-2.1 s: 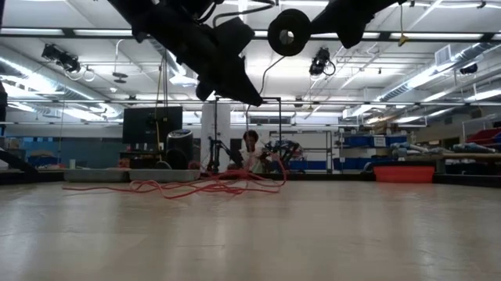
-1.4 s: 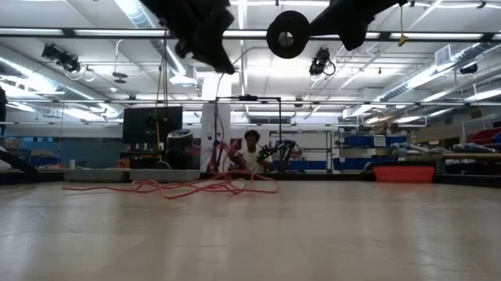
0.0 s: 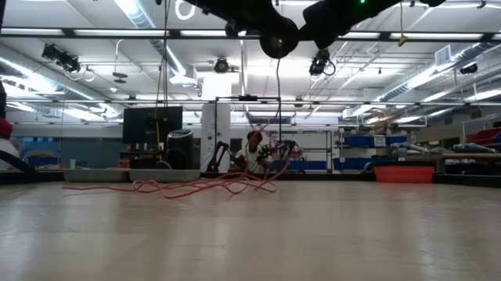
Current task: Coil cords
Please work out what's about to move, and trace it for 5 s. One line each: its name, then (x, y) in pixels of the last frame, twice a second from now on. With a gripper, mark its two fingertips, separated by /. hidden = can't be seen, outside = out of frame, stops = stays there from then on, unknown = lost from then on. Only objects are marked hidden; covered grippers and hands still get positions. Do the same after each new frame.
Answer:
black spool: (279, 37) (275, 32) (271, 27) (277, 32) (276, 28) (281, 35) (290, 32) (294, 27) (283, 10) (281, 9) (282, 14)
robot's left gripper: (295, 33)/(295, 33) (294, 39)/(294, 39) (280, 67)/(280, 67) (267, 74)/(267, 74) (268, 69)/(268, 69) (264, 67)/(266, 70) (258, 86)/(262, 88) (284, 71)/(289, 67) (295, 67)/(301, 62) (297, 65)/(299, 63) (283, 80)/(283, 80)
robot's right gripper: (295, 38)/(295, 38) (290, 33)/(290, 33) (291, 28)/(291, 28) (295, 33)/(295, 33) (294, 28)/(294, 28) (300, 37)/(300, 37) (311, 32)/(311, 32) (313, 27)/(313, 27) (300, 13)/(300, 13) stops

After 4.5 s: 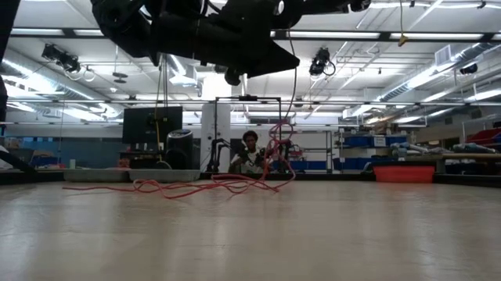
black spool: (281, 9) (282, 14) (282, 20) (280, 29) (280, 24) (280, 24) (281, 25) (280, 20) (280, 27) stops
red cord: (238, 163) (230, 159) (222, 155) (222, 152) (227, 149) (231, 151) (232, 151) (237, 147) stops
robot's left gripper: (297, 65)/(299, 63) (283, 80)/(283, 80) (255, 32)/(255, 32) (255, 1)/(255, 1) (274, 5)/(274, 5) (276, 13)/(280, 12) (278, 9)/(283, 6) (289, 29)/(294, 27) (290, 32)/(295, 31) (286, 43)/(291, 42) (282, 54)/(286, 54)
robot's right gripper: (299, 12)/(299, 12) (301, 14)/(301, 14) (301, 20)/(301, 20) (296, 39)/(296, 39) (295, 41)/(295, 41) (294, 40)/(294, 40) (295, 38)/(295, 38) (293, 35)/(293, 35) (294, 41)/(294, 41) stops

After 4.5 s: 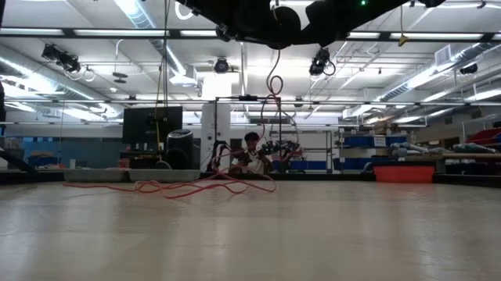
black spool: (280, 28) (280, 28) (280, 28) (279, 28) (278, 39) (274, 57) (271, 60) (272, 57) (281, 58) (292, 65) (292, 58)
red cord: (234, 149) (234, 148) (235, 146) (235, 145) (236, 146) (237, 146) (239, 159) (238, 160) (240, 161) (239, 160) (243, 157)
robot's left gripper: (286, 43)/(291, 42) (282, 54)/(286, 54) (281, 59)/(281, 59) (291, 36)/(291, 36) (297, 35)/(297, 35) (296, 37)/(296, 37) (303, 75)/(303, 75) (297, 72)/(298, 72) (288, 71)/(293, 71) (289, 62)/(294, 62) (309, 35)/(313, 36)
robot's right gripper: (294, 42)/(294, 42) (294, 43)/(294, 43) (294, 43)/(294, 43) (294, 43)/(294, 43) (295, 46)/(295, 46) (289, 70)/(289, 70) (285, 63)/(285, 63) (286, 65)/(286, 65) (299, 65)/(299, 65) (310, 69)/(310, 69) (308, 70)/(308, 70)

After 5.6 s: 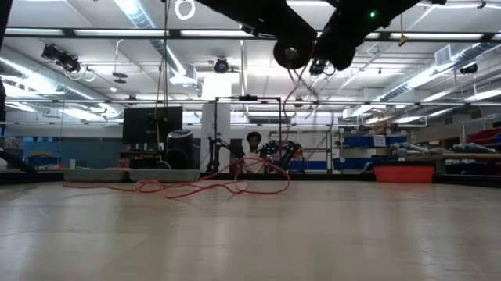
black spool: (293, 50) (297, 39) (301, 28) (306, 35) (301, 43) (292, 50) (285, 54) hidden hidden hidden hidden
red cord: (247, 152) (249, 154) (250, 155) (253, 160) (253, 163) (253, 161) (252, 166) (252, 168) (253, 163) (253, 159) (252, 155)
robot's left gripper: (313, 38)/(315, 38) (304, 43)/(308, 43) (302, 42)/(306, 43) (282, 38)/(285, 40) (281, 37)/(284, 40) (286, 26)/(289, 28) (290, 14)/(293, 15) (277, 20)/(280, 21) (279, 28)/(282, 27) (287, 36)/(293, 33) (298, 21)/(304, 16)
robot's right gripper: (309, 53)/(309, 53) (308, 43)/(308, 43) (313, 36)/(313, 36) (324, 47)/(324, 47) (316, 58)/(316, 58) (309, 64)/(309, 64) (295, 59)/(295, 59) (311, 48)/(311, 48) (322, 18)/(322, 18) (316, 0)/(316, 0) outside

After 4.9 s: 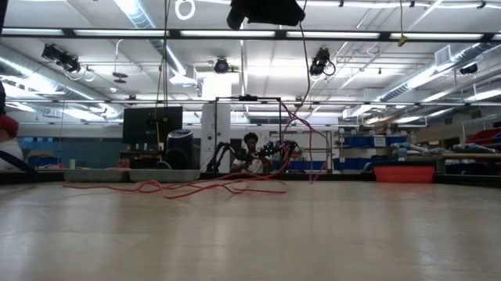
black spool: hidden hidden hidden (301, 11) (303, 15) (305, 22) (315, 68) (332, 139) (352, 167) (361, 167) (353, 167)
red cord: (252, 155) (251, 155) (250, 158) (237, 153) (233, 153) (234, 155) (233, 164) (229, 177) (230, 182) stops
robot's left gripper: (298, 22)/(304, 17) (298, 21)/(303, 17) (290, 32)/(290, 32) (271, 18)/(271, 18) (277, 5)/(277, 5) (288, 11)/(288, 11) (284, 15)/(285, 15) (283, 8)/(287, 7) (281, 44)/(283, 43) (280, 74)/(283, 72) (274, 88)/(277, 87)
robot's right gripper: outside outside outside (319, 13)/(319, 13) (310, 40)/(310, 40) (302, 47)/(302, 47) (303, 49)/(303, 49) (309, 51)/(309, 51) (356, 109)/(355, 109) (366, 127)/(366, 128) (366, 156)/(367, 157)

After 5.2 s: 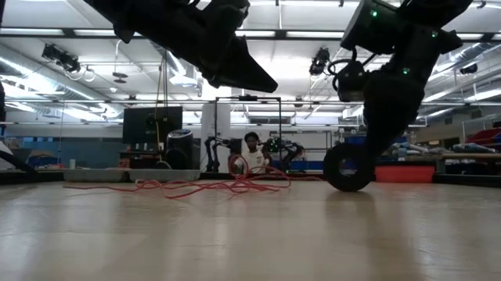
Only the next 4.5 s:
black spool: (348, 167) (341, 145) (323, 95) (305, 44) (301, 29) (303, 32) (319, 66) (330, 77) (310, 81) (287, 69)
red cord: (230, 181) (230, 180) (232, 176) (233, 171) (233, 170) (233, 169) (232, 167) (232, 163) (235, 156) (238, 156)
robot's left gripper: (274, 89)/(276, 87) (274, 88)/(277, 86) (272, 48)/(275, 46) (265, 78)/(268, 74) (265, 93)/(270, 90) (258, 102)/(258, 102) (245, 87)/(245, 87) (255, 65)/(255, 65) (278, 30)/(278, 30) (291, 31)/(291, 31)
robot's right gripper: (365, 165)/(365, 166) (353, 147)/(353, 147) (314, 84)/(314, 84) (308, 48)/(308, 48) (305, 39)/(305, 39) (308, 44)/(308, 44) (327, 75)/(327, 75) (337, 81)/(337, 81) (321, 92)/(321, 92) (291, 79)/(291, 79)

